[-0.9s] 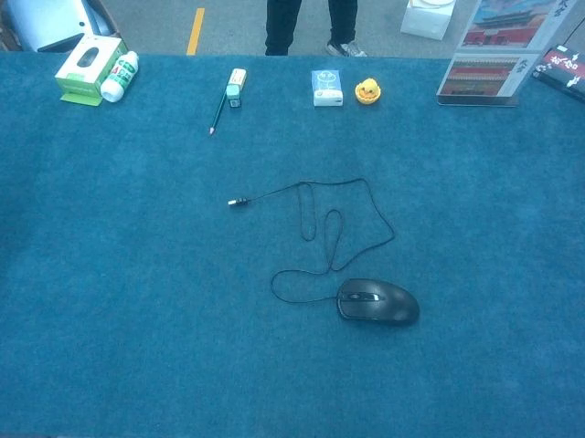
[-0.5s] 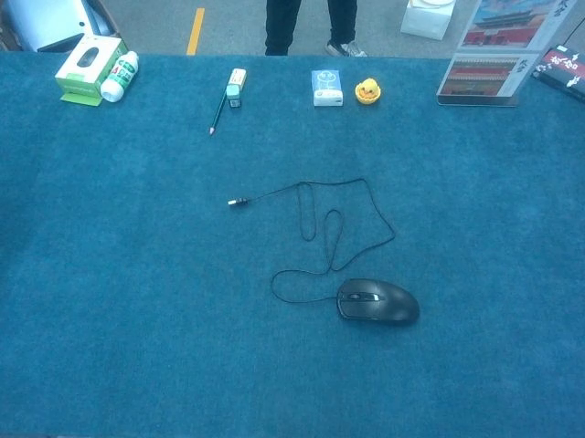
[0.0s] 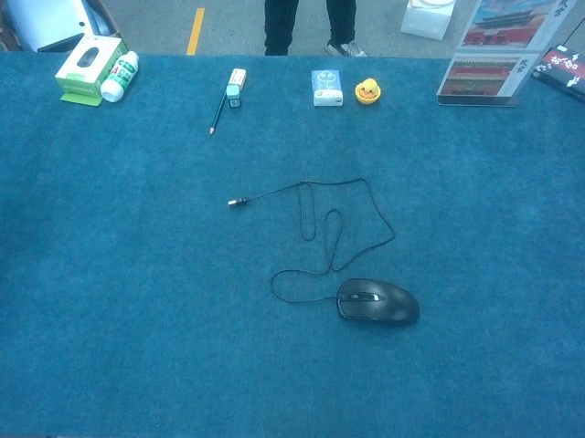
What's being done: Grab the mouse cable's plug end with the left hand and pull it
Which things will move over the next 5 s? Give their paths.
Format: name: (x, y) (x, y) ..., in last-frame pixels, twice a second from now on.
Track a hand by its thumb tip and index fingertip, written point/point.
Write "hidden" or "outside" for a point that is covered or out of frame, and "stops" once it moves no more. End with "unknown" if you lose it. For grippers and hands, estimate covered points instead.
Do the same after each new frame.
left robot hand: outside (36, 205)/(46, 143) (83, 212)/(93, 167) (117, 208)/(127, 178) (152, 201)/(161, 179) (188, 200)/(194, 179) (201, 203)/(208, 183) (221, 208)/(228, 189) (231, 208)/(237, 192) (234, 207)/(238, 196) (235, 206)/(236, 200)

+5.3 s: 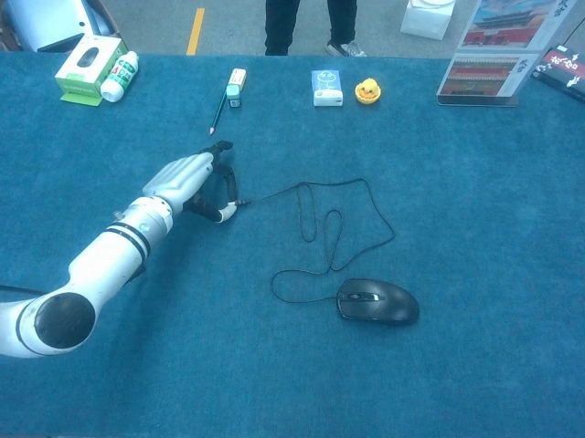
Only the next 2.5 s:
USB plug of black mouse cable: (238, 203) (236, 201) (227, 184) (195, 149) (153, 135) (122, 150)
left robot hand: (235, 205)/(233, 201) (234, 203)/(231, 199) (224, 188)/(220, 183) (190, 153)/(186, 147) (148, 142)/(143, 133) (117, 158)/(111, 149)

